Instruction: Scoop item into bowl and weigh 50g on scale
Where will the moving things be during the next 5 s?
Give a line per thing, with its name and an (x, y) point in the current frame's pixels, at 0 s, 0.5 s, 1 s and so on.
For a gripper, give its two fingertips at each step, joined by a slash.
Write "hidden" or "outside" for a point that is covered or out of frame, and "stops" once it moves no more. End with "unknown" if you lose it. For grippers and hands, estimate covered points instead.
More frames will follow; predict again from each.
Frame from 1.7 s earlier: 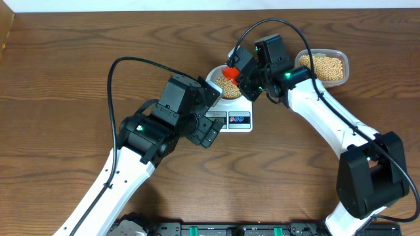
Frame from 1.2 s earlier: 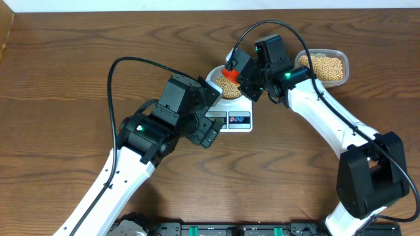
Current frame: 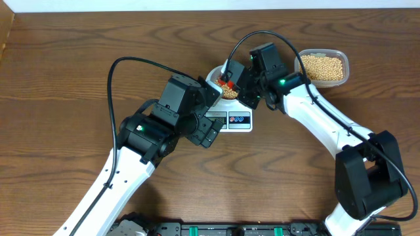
red scoop: (228, 83) (227, 83) (225, 82) (224, 82) (224, 80) (224, 79) (228, 75) (230, 73) (230, 71) (247, 57) (295, 47)
robot's right gripper: (234, 88)/(234, 88) (232, 89)/(232, 89) (230, 90)/(230, 90) (229, 89)/(229, 89) (232, 86)/(232, 86) (229, 82)/(229, 82) (238, 75)/(238, 75) (237, 76)/(237, 76) (238, 73)/(238, 73) (254, 60)/(254, 60) (307, 51)/(307, 51)

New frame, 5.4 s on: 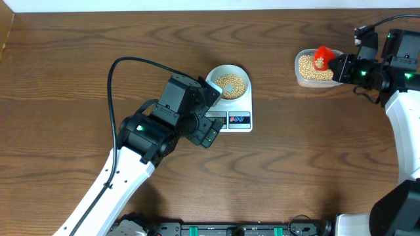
red scoop: (325, 59) (346, 55) (348, 52) (340, 49) (302, 43) (248, 55) (237, 69) (237, 73) hidden hidden hidden
robot's right gripper: (330, 62)/(330, 62) (349, 61)/(349, 61) (348, 60)/(348, 60) (346, 59)/(346, 59) (307, 44)/(307, 44) (254, 63)/(254, 63) (244, 76)/(244, 76) (243, 76)/(243, 76) (239, 78)/(239, 78) (236, 81)/(236, 81) (236, 82)/(236, 82)

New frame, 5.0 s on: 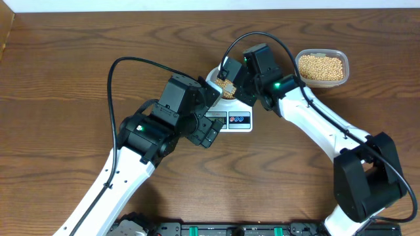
red scoop: hidden hidden hidden (226, 90) (224, 86) (223, 83) (224, 82) (222, 81) (232, 77) (234, 68) (231, 73)
robot's right gripper: (236, 82)/(236, 82) (233, 84)/(233, 84) (230, 90)/(230, 90) (228, 94)/(228, 94) (228, 93)/(228, 93) (229, 88)/(229, 88) (231, 86)/(231, 86) (230, 85)/(230, 85) (238, 81)/(238, 81) (240, 74)/(240, 74) (241, 77)/(241, 77)

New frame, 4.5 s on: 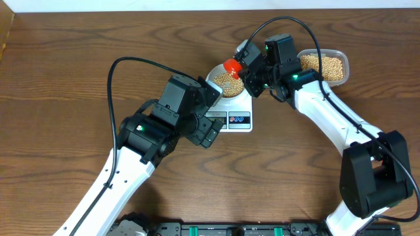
red scoop: (234, 68) (231, 73) (229, 79) (228, 81) (227, 81) (227, 81) (227, 79) (229, 78) (229, 77) (228, 70) (258, 56)
robot's right gripper: (240, 74)/(240, 74) (241, 77)/(241, 77) (234, 86)/(234, 86) (230, 89)/(230, 89) (229, 89)/(229, 89) (233, 86)/(233, 86) (237, 81)/(237, 81) (238, 81)/(238, 81) (238, 81)/(238, 81) (237, 74)/(237, 74) (259, 56)/(259, 56)

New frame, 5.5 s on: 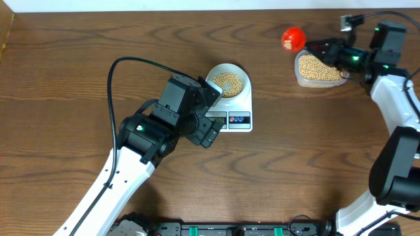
red scoop: (295, 40) (317, 60) (333, 61) hidden hidden hidden hidden (329, 66) (327, 68) (324, 70) (324, 71)
robot's right gripper: (307, 45)/(307, 45) (326, 65)/(326, 65) (335, 65)/(335, 65) (324, 61)/(324, 61) (322, 60)/(322, 60) (322, 61)/(322, 61) (314, 71)/(322, 83) (305, 70)/(325, 91) (307, 89)/(335, 102) (317, 90)/(352, 95) (317, 90)/(352, 91)

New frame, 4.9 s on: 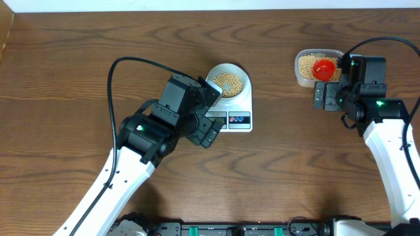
robot's left gripper: (192, 105)/(219, 125) (192, 105)/(219, 125) (192, 105)/(219, 125) (192, 105)/(219, 125) (192, 105)/(219, 125) (192, 105)/(219, 125) (192, 105)/(219, 125) (193, 105)/(219, 125) (199, 106)/(224, 123) (197, 114)/(226, 120) (201, 119)/(231, 124)

